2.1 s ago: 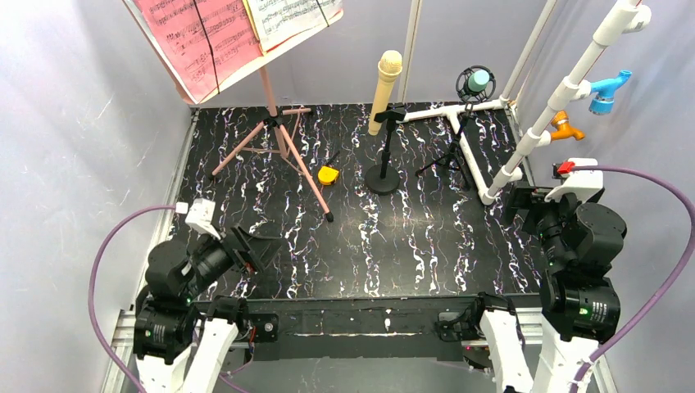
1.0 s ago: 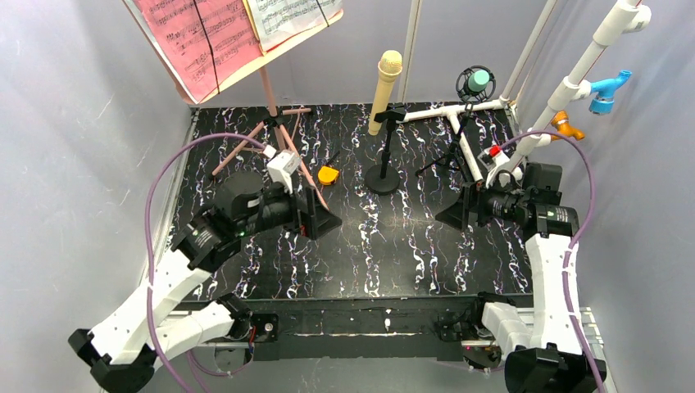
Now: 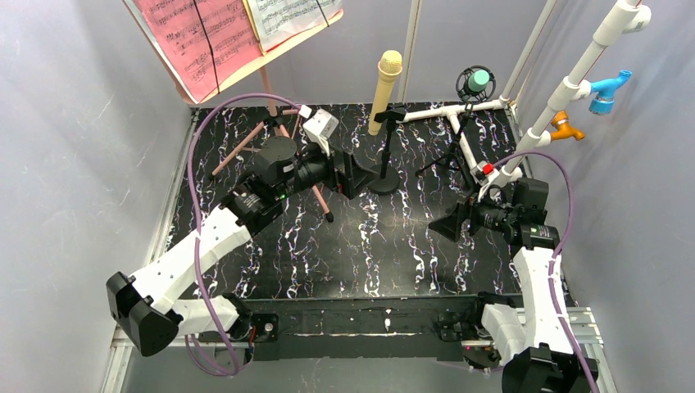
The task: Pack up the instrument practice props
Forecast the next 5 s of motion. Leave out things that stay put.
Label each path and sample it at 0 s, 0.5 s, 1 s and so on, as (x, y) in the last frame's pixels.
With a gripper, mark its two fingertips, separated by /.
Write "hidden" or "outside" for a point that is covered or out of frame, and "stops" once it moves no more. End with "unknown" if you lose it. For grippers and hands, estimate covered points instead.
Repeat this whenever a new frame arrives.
cream microphone: (384, 90) (384, 90) (384, 90) (384, 90) (385, 91) (386, 93) (391, 108) (404, 145) (405, 166) (389, 181) (395, 180)
black round-base microphone stand: (384, 158) (384, 158) (384, 158) (384, 158) (385, 158) (386, 160) (390, 178) (395, 219) (391, 228) (392, 237) (393, 236)
robot's left gripper: (352, 157)/(377, 174) (360, 140)/(384, 166) (360, 111)/(380, 138) (371, 98)/(388, 123) (381, 105)/(391, 123) (383, 109)/(390, 119) (388, 131)/(394, 141) (402, 170)/(408, 183) (401, 179)/(408, 193) (393, 191)/(400, 205) (368, 190)/(387, 222)
robot's right gripper: (429, 222)/(445, 209) (431, 220)/(450, 205) (431, 221)/(449, 204) (431, 221)/(448, 205) (431, 221)/(448, 205) (431, 221)/(448, 205) (430, 222)/(447, 206) (428, 235)/(441, 214) (434, 235)/(445, 208) (435, 237)/(444, 208) (427, 235)/(430, 205)

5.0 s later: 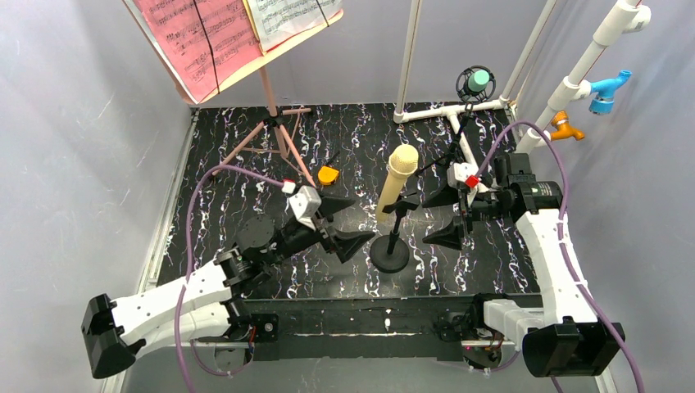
cream microphone: (395, 180) (395, 180) (395, 180) (395, 180) (395, 180) (398, 182) (398, 182) (388, 181) (352, 198) (324, 224) (305, 238)
robot's left gripper: (356, 200)/(374, 231) (339, 207)/(357, 237) (360, 197)/(377, 231) (381, 174)/(398, 215) (394, 173)/(409, 207) (399, 181)/(405, 193) (399, 180)/(405, 191) (382, 177)/(388, 189) (347, 201)/(354, 211) (315, 227)/(323, 233) (300, 238)/(310, 241)
robot's right gripper: (422, 238)/(421, 205) (412, 224)/(406, 189) (407, 222)/(400, 188) (405, 217)/(400, 185) (405, 216)/(401, 186) (405, 213)/(402, 186) (405, 202)/(405, 196) (406, 205)/(406, 193) (415, 218)/(418, 184) (430, 238)/(441, 207) (432, 232)/(451, 208)

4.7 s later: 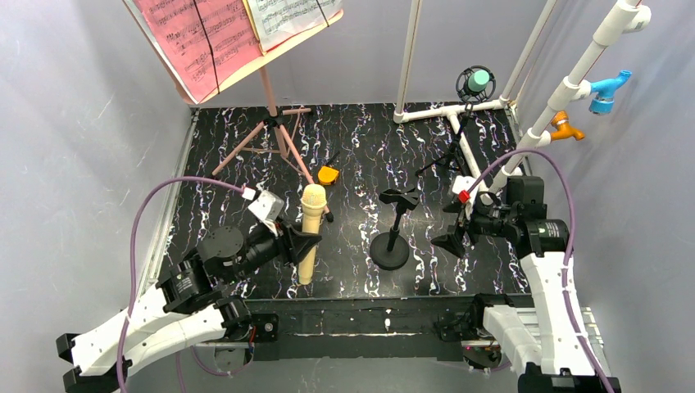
cream microphone: (311, 231) (301, 243) (300, 244) (309, 238) (327, 213) (355, 176) (374, 151) (383, 140) (390, 139) stops
robot's left gripper: (313, 227)/(320, 233) (299, 239)/(309, 242) (299, 240)/(308, 241) (309, 232)/(319, 233) (323, 209)/(332, 208) (358, 170)/(366, 168) (373, 149)/(381, 147) (378, 137)/(385, 133) (369, 147)/(386, 133) (363, 155)/(385, 142) (337, 178)/(362, 173)
robot's right gripper: (430, 240)/(442, 209) (432, 231)/(452, 207) (443, 218)/(470, 199) (443, 218)/(469, 198) (442, 218)/(468, 198) (440, 222)/(465, 203) (441, 222)/(466, 204) (442, 225)/(465, 207) (443, 225)/(467, 206) (445, 225)/(468, 207) (442, 235)/(462, 214)

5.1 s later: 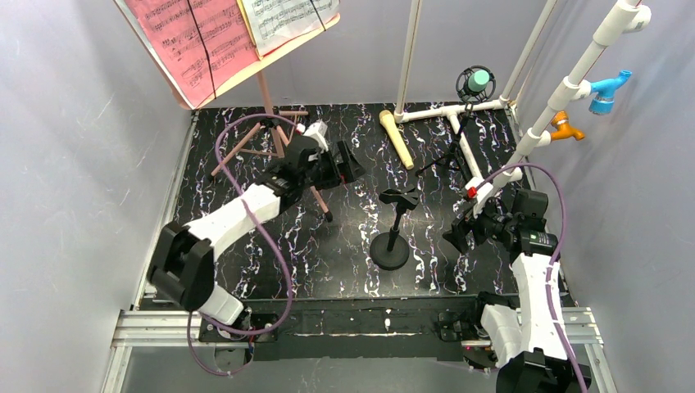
black round-base microphone stand: (393, 232) (393, 232) (393, 232) (393, 232) (393, 232) (393, 232) (393, 232) (393, 232) (394, 231) (411, 229) (428, 228)
robot's left gripper: (340, 177)/(365, 171) (326, 194)/(347, 206) (321, 206)/(337, 231) (325, 211)/(340, 234) (331, 216)/(342, 241) (356, 221)/(362, 254) (374, 222)/(388, 250) (389, 217)/(400, 237) (399, 226)/(402, 231) (403, 227)/(406, 230) (431, 222)/(434, 226)
robot's right gripper: (443, 234)/(463, 213) (442, 242)/(459, 219) (444, 245)/(460, 221) (443, 248)/(457, 221) (439, 253)/(452, 224) (437, 254)/(450, 225) (437, 256)/(449, 226) (437, 257)/(449, 226) (437, 257)/(449, 226) (436, 255)/(449, 226) (428, 258)/(437, 229)

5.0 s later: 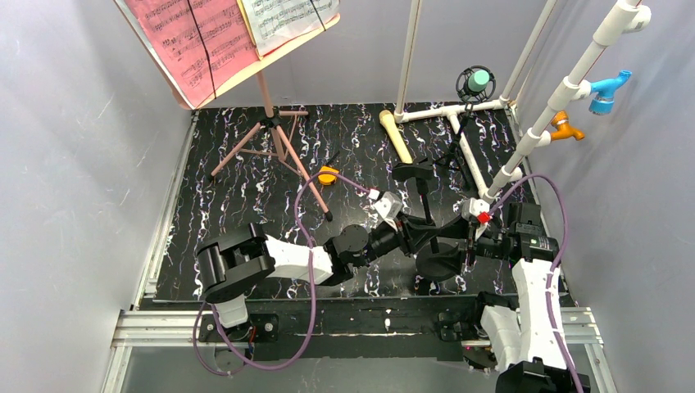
black round-base microphone stand: (429, 228) (433, 229) (432, 216) (429, 220) (427, 225) (424, 220) (421, 216) (420, 212) (421, 217) stops
robot's left gripper: (436, 223)/(439, 227) (439, 224)/(443, 228) (420, 204)/(438, 223) (420, 214)/(427, 242) (428, 216)/(433, 236) (429, 215)/(431, 220) (421, 205)/(427, 206) (391, 203)/(416, 211) (394, 220)/(407, 244) (422, 211)/(428, 226) (431, 217)/(432, 222)
robot's right gripper: (426, 256)/(432, 232) (427, 241)/(427, 240) (427, 230)/(428, 225) (420, 241)/(420, 236) (418, 243)/(417, 239) (416, 239)/(415, 234) (417, 227)/(418, 224) (418, 226)/(419, 223) (418, 237)/(417, 233) stops

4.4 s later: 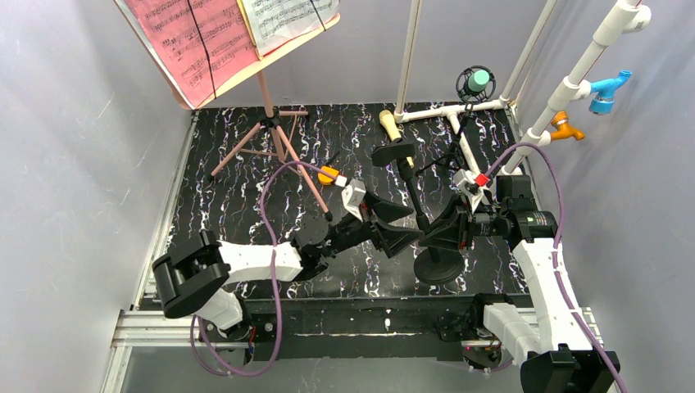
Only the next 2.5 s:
black round-base microphone stand: (422, 223) (420, 222) (418, 221) (419, 218) (424, 213) (428, 210)
robot's left gripper: (414, 210)/(423, 231) (428, 216)/(430, 225) (428, 215)/(430, 219) (421, 202)/(427, 201) (418, 202)/(437, 197) (375, 227)/(394, 243)
robot's right gripper: (418, 239)/(418, 235) (419, 239)/(418, 235) (420, 237)/(420, 233) (423, 221)/(424, 217) stops

